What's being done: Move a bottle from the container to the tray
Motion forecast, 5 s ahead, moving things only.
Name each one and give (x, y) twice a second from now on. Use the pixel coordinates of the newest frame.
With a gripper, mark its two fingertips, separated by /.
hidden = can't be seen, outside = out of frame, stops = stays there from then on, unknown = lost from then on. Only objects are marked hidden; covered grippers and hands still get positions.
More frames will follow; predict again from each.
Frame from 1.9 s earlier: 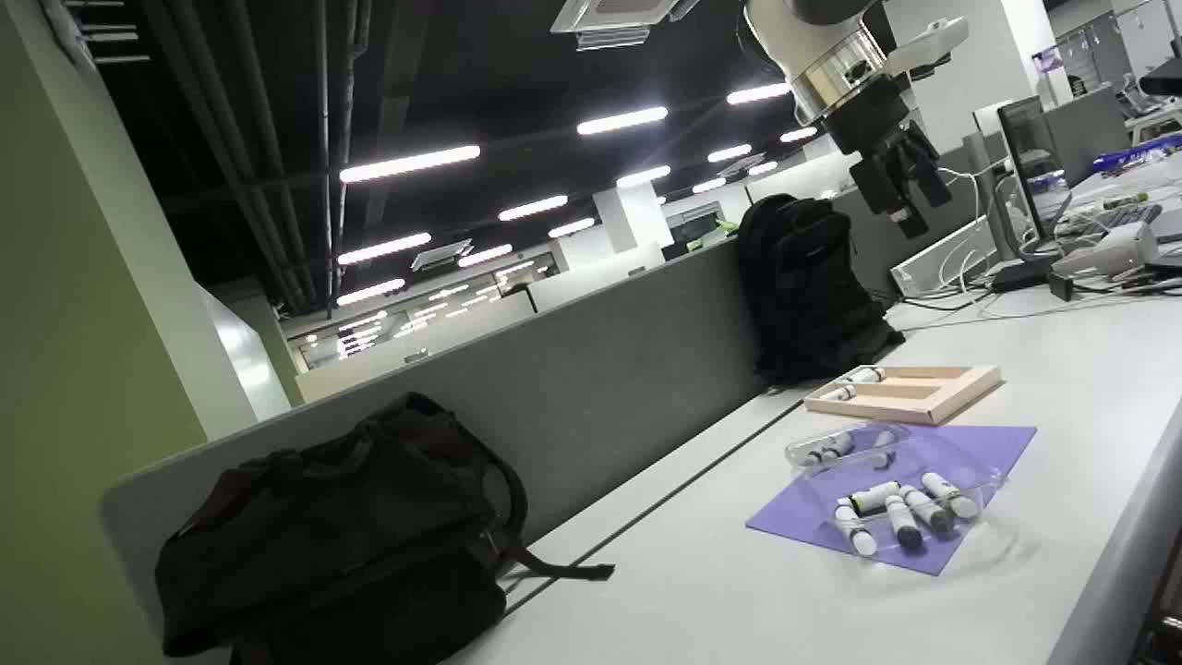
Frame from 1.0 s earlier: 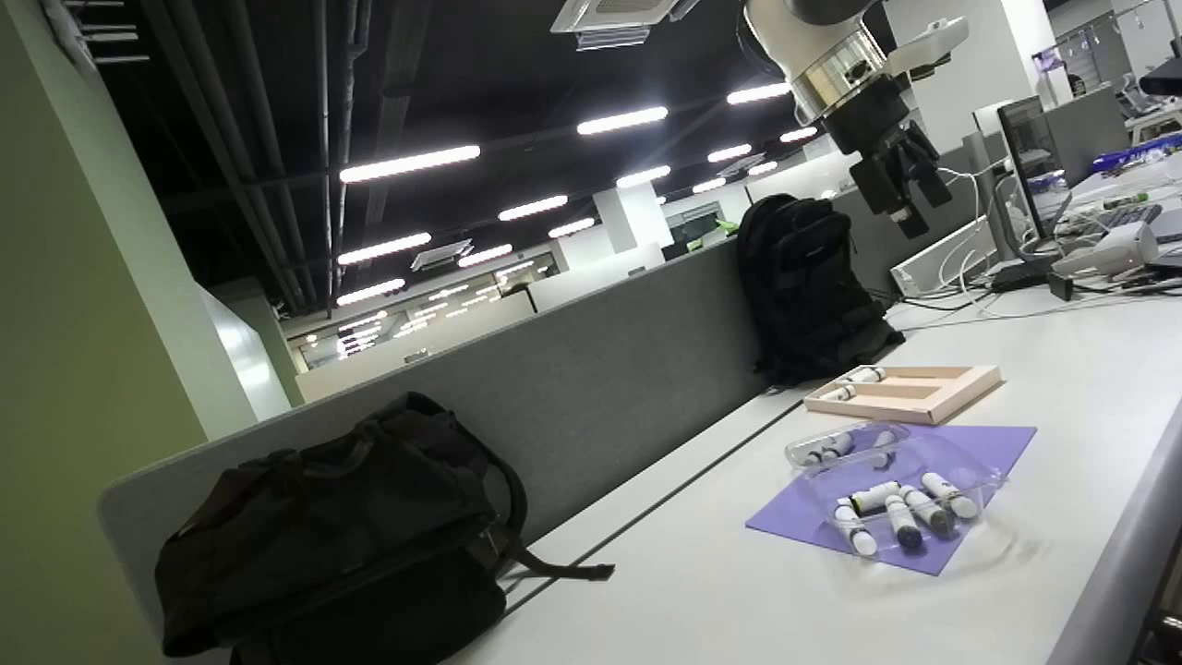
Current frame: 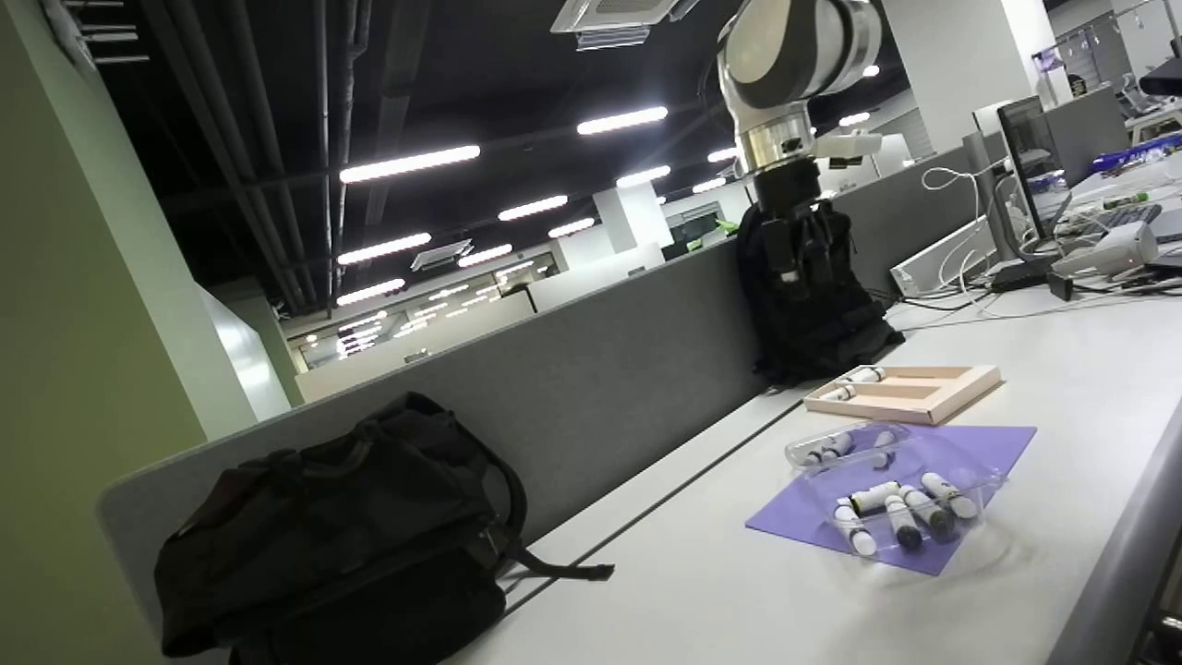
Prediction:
gripper: (820, 282)/(798, 298) (764, 330)/(743, 341) (761, 333)/(740, 344) (784, 370)/(755, 389) (821, 406)/(777, 429) (822, 407)/(777, 430) (832, 423)/(786, 446) (849, 455)/(798, 479) (869, 469)/(818, 493) (891, 470)/(840, 496) (893, 477)/(842, 504)

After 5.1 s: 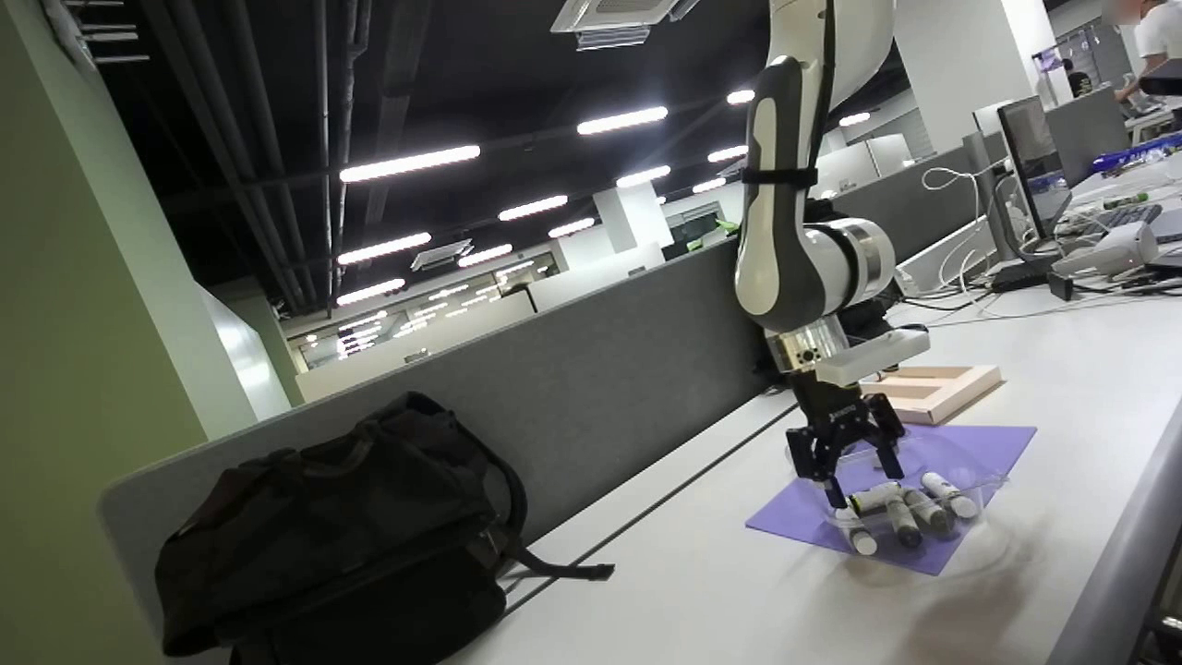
white bottle with gray cap: (903, 521) (903, 521) (894, 523) (883, 525) (872, 526) (876, 525) (881, 523) (884, 524) (886, 524) (888, 523) (895, 520)
white bottle with gray cap: (927, 510) (927, 510) (920, 512) (910, 514) (899, 515) (902, 515) (908, 519) (913, 520) stops
gripper: (893, 478)/(843, 505) (889, 490)/(841, 519) (886, 490)/(847, 524) (865, 504)/(845, 524) (880, 491)/(843, 529) (892, 492)/(852, 531) (893, 499)/(863, 530) (902, 495)/(866, 532) (908, 495)/(861, 531) (910, 501)/(848, 529) (901, 511)/(862, 533)

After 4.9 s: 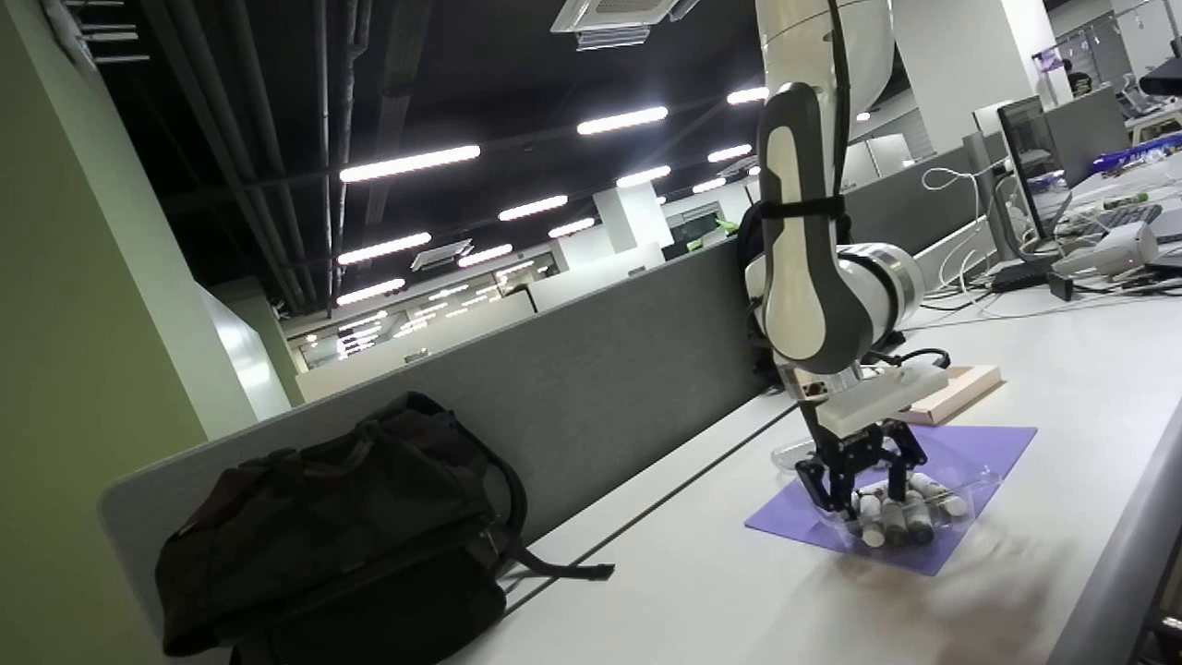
small white bottle: (870, 519) (890, 514) (898, 512) (896, 512) (894, 512) (892, 506) (880, 494) (858, 463) (846, 410) (833, 357) (827, 328)
white bottle with gray cap: (892, 521) (917, 513) (929, 508) (923, 508) (918, 508) (926, 491) (928, 480) stops
white bottle with gray cap: (916, 517) (938, 510) (946, 499) (945, 500) (942, 499) (951, 490) stops
small white bottle: (938, 495) (944, 495) (949, 495) (951, 495) (951, 497) (959, 500) stops
gripper: (902, 508)/(858, 531) (889, 527)/(876, 534) (892, 526)/(881, 534) (911, 497)/(874, 525) (921, 481)/(879, 518) (916, 498)/(897, 516) (911, 503)/(899, 515) (847, 466)/(834, 476) (826, 410)/(815, 419) (824, 340)/(812, 346) (825, 334)/(812, 339)

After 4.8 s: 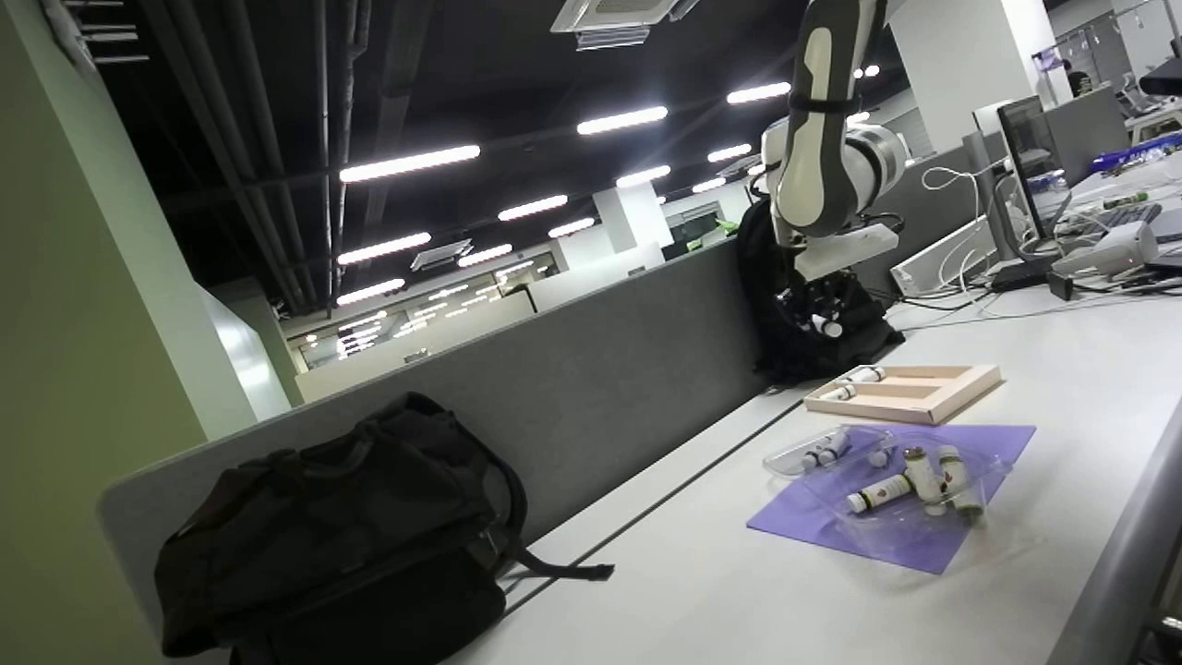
small white bottle: (826, 325) (829, 332) (834, 338) (841, 341) (846, 340) (861, 347) (875, 354) (888, 367) (897, 382) (898, 394) (892, 399)
gripper: (827, 332)/(814, 338) (826, 335)/(813, 340) (846, 350)/(830, 350) (847, 353)/(832, 354) (856, 346)/(841, 344) (876, 351)/(863, 346) (879, 357)/(866, 353) (905, 387)/(892, 382) (904, 397)/(891, 391) (907, 404)/(894, 397) (905, 392)/(871, 376)

